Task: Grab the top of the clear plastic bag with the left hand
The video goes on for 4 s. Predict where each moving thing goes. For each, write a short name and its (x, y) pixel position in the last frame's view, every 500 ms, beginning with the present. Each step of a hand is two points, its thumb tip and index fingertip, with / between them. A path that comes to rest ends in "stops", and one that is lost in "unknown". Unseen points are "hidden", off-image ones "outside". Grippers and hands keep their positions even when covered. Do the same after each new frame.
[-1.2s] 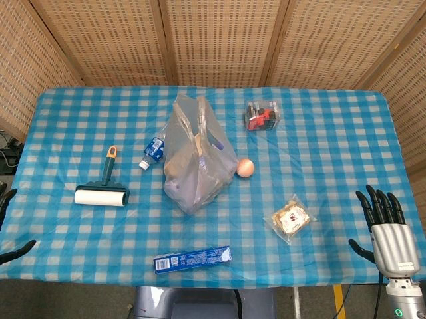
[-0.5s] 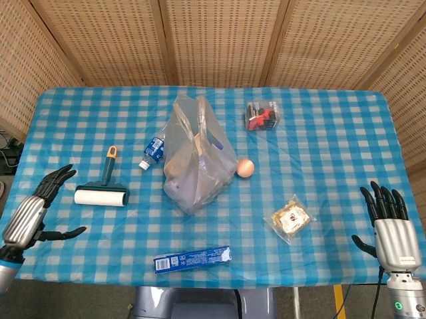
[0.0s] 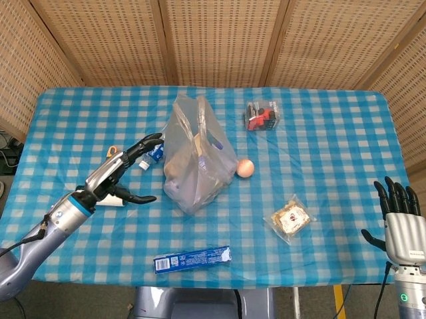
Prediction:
clear plastic bag: (198, 158) (199, 158) (198, 158) (200, 158) (204, 157) (210, 156) (204, 159) (199, 154) (195, 146)
left hand: (156, 198)/(162, 135) (198, 177)/(200, 120) (193, 172)/(195, 124) (208, 159)/(213, 108) (228, 152)/(234, 106) (244, 133)/(250, 106) (235, 131)/(226, 122) (217, 114)/(210, 113) (197, 84)/(199, 95)
right hand: (362, 231)/(375, 182) (369, 228)/(385, 179) (371, 228)/(389, 179) (371, 227)/(389, 179) (371, 227)/(388, 178) (373, 226)/(391, 177) (372, 226)/(389, 178) stops

